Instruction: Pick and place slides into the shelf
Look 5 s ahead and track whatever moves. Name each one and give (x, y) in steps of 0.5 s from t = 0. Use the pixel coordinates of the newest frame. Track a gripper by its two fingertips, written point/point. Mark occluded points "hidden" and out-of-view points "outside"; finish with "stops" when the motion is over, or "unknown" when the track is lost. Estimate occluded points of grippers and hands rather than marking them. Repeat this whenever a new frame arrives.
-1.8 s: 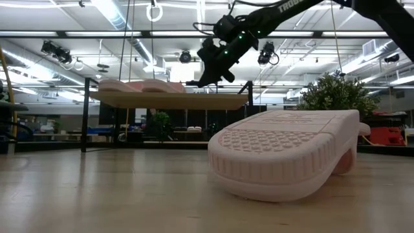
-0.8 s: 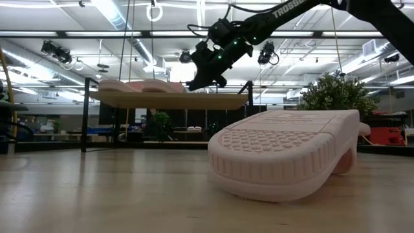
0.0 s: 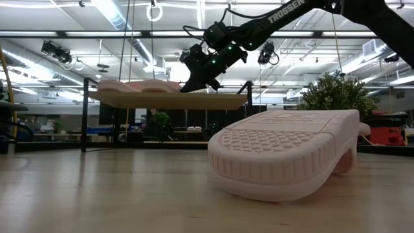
robot's right gripper: (180, 89)/(180, 89) (180, 90)/(180, 90) (187, 75)/(189, 76) (234, 49)/(234, 51) (284, 35)/(284, 36) (335, 56)/(335, 58) (356, 89)/(354, 91) (373, 116)/(367, 115) (363, 119)/(355, 111) (365, 126)/(359, 119) (368, 133)/(362, 121)

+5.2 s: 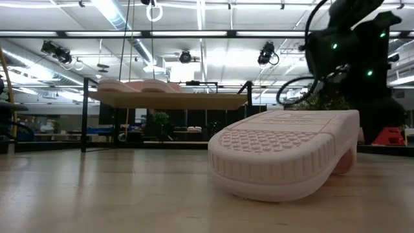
pink slide sandal: (314, 137) (317, 138) (320, 138) (322, 124) (303, 95) (272, 62) (242, 31) (221, 47) (200, 62) (189, 71) (187, 71)
robot's right gripper: (370, 141)/(363, 127) (356, 142)/(357, 128) (356, 141)/(356, 138) (354, 120)/(356, 119) (359, 81)/(361, 82) (320, 43)/(323, 44) (251, 22)/(254, 25) (218, 24)/(220, 28) (197, 47)/(199, 51) (194, 54)/(196, 57) (191, 54)/(193, 57)

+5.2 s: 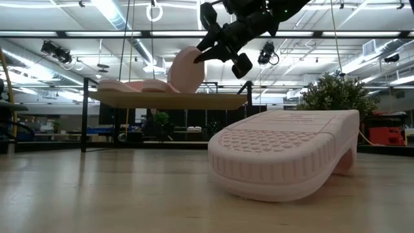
pink slide sandal: (186, 71) (183, 74) (184, 76) (183, 75) (183, 75) (185, 77) (187, 78) (188, 81) stops
robot's right gripper: (191, 53)/(193, 57) (187, 56)/(189, 59) (190, 62)/(194, 68) (189, 61)/(196, 70) (188, 59)/(191, 65) (191, 63)/(195, 69) (191, 63)/(197, 72) (190, 57)/(200, 72) (194, 61)/(205, 76) (213, 62)/(220, 70) (217, 74)/(217, 74)

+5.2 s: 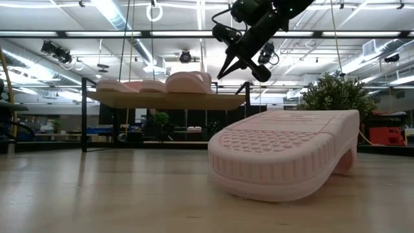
robot's left gripper: outside outside outside outside outside outside outside outside outside (182, 0)/outside outside
robot's right gripper: (217, 76)/(217, 76) (214, 80)/(214, 80) (206, 81)/(206, 81) (207, 82)/(207, 82) (207, 81)/(207, 81) (212, 85)/(212, 85) (211, 83)/(211, 83) (233, 51)/(235, 54) (283, 31)/(283, 38) (325, 83)/(324, 90) (306, 94)/(308, 111)

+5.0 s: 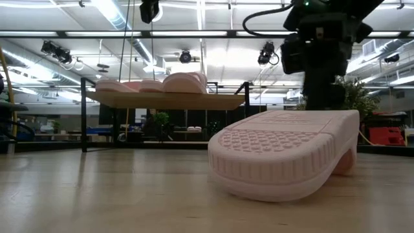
pink slide sandal: (285, 154) (285, 156) (286, 158) (288, 145) (288, 79) (252, 31) (231, 37) (223, 54) (222, 60) (226, 60) (230, 60)
robot's right gripper: (306, 94)/(308, 111) (298, 102)/(304, 127) (302, 104)/(305, 134) (318, 92)/(317, 98) (312, 12)/(312, 18) outside (245, 5)/(245, 6) (232, 37)/(233, 37) (219, 33)/(220, 33) (229, 37)/(230, 37) (236, 38)/(236, 38)

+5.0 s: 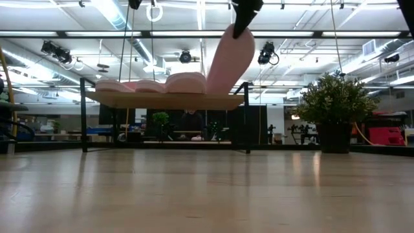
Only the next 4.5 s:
pink slide sandal: (230, 60) (230, 63) (229, 65) (226, 71) (222, 74) stops
robot's right gripper: (235, 37)/(236, 37) (235, 46)/(234, 45) (233, 49)/(232, 48) (227, 64)/(226, 64) (221, 71)/(221, 70) (220, 69)/(220, 69) (221, 70)/(221, 70) (221, 71)/(220, 70) (221, 73)/(221, 71) (222, 74)/(221, 73)

